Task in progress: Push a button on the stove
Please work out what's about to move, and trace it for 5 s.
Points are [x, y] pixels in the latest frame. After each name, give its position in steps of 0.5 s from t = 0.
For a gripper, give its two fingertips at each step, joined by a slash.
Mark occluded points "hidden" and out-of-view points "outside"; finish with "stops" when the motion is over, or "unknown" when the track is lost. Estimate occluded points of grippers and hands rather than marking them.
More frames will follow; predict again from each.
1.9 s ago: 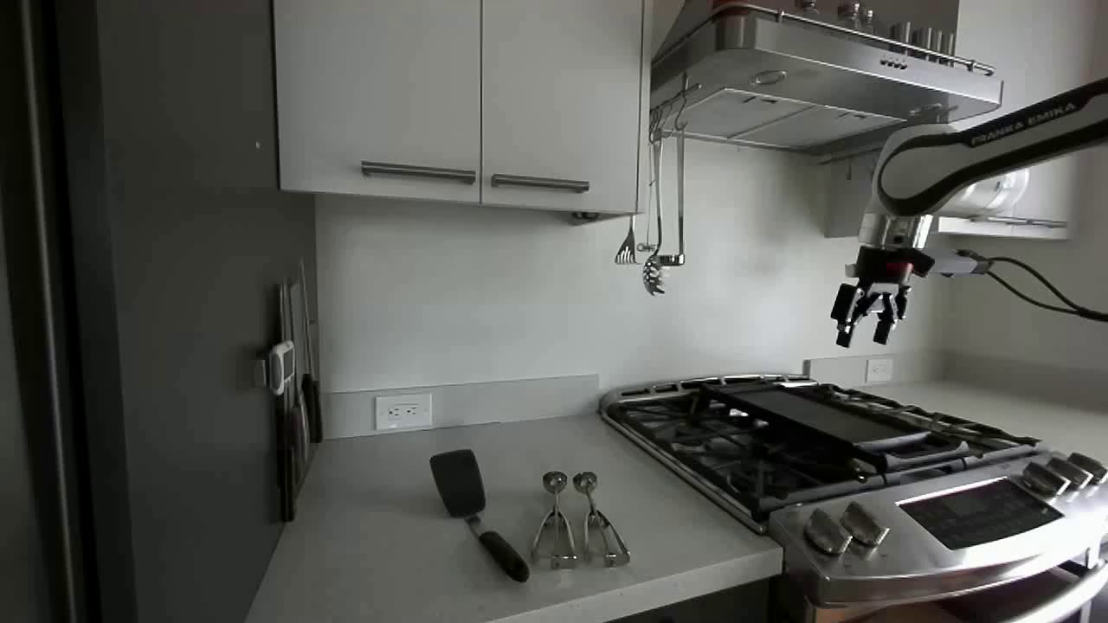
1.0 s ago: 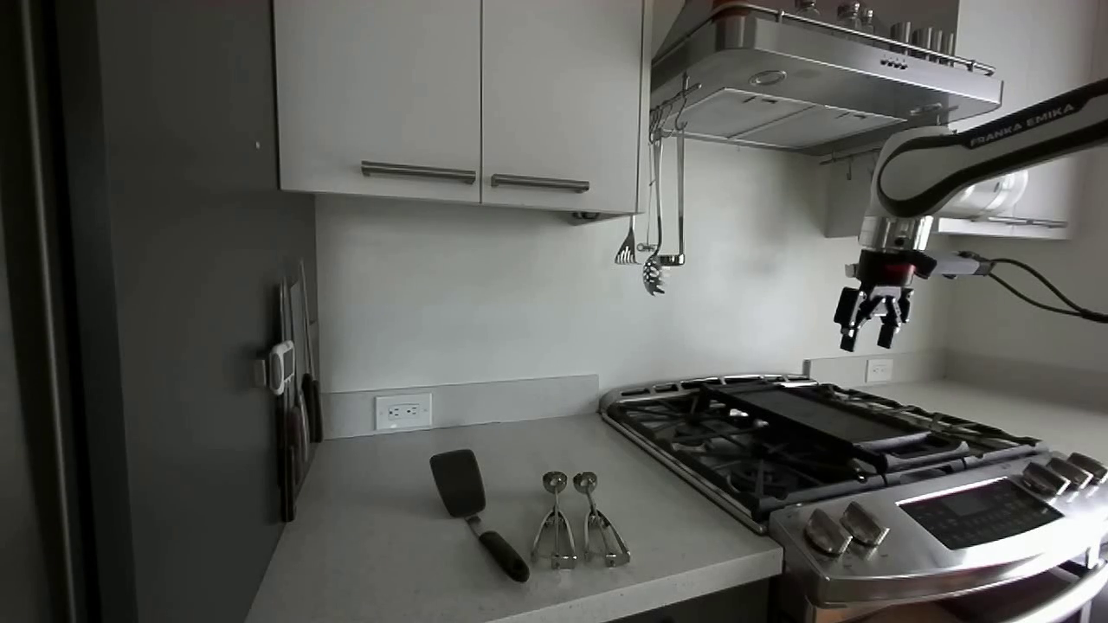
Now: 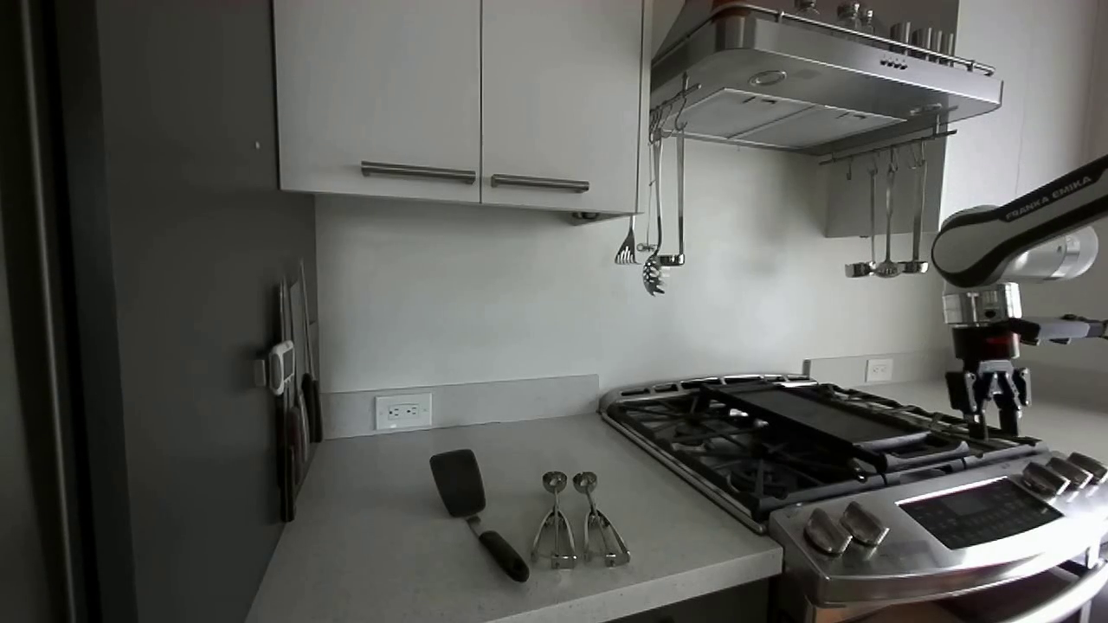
gripper: [1010, 435]/[980, 439] [1018, 468]/[1010, 469] [1015, 496]/[1014, 496] [1014, 498]/[1014, 498] [1028, 513]/[1027, 513] stops

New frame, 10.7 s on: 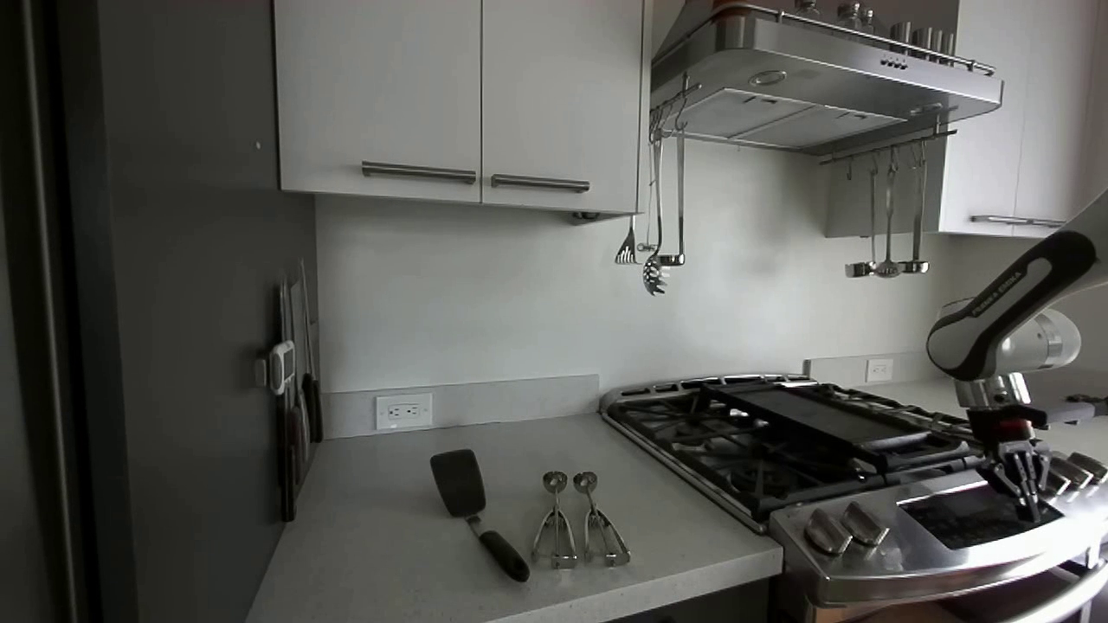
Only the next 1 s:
gripper: [1029, 521]/[1029, 521] [1027, 490]/[1027, 490] [1011, 433]/[998, 440]

